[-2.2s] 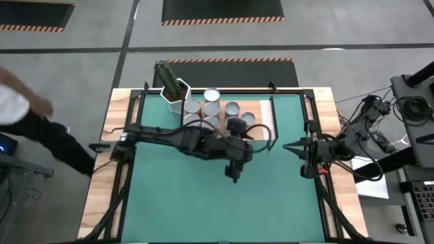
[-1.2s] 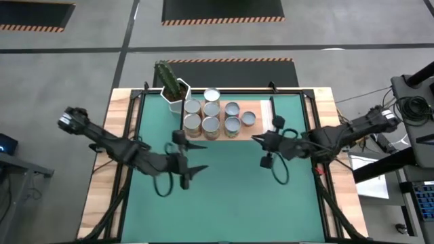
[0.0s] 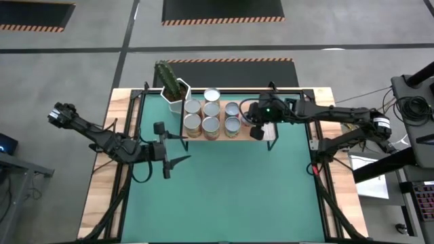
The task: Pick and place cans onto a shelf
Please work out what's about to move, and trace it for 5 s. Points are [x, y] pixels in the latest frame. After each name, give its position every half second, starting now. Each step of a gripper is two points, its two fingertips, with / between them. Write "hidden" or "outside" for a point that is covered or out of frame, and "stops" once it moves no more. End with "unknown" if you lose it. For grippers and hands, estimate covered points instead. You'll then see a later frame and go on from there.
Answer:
small silver can: [248, 119] [250, 120] [253, 125] [256, 129] stops
robot's left gripper: [188, 138]/[190, 155] [188, 138]/[190, 155] [188, 139]/[191, 155] [188, 139]/[191, 155] [185, 141]/[187, 157] [172, 142]/[172, 144] [162, 138]/[162, 138] [158, 137]/[158, 137] [164, 142]/[164, 142] stops
robot's right gripper: [246, 116]/[246, 116] [249, 119]/[249, 119] [254, 128]/[254, 128] [253, 126]/[253, 126] [252, 129]/[252, 129] [258, 142]/[258, 142] [268, 145]/[268, 145] [276, 145]/[276, 145] [282, 146]/[282, 146] [277, 148]/[277, 148] [274, 152]/[274, 152]

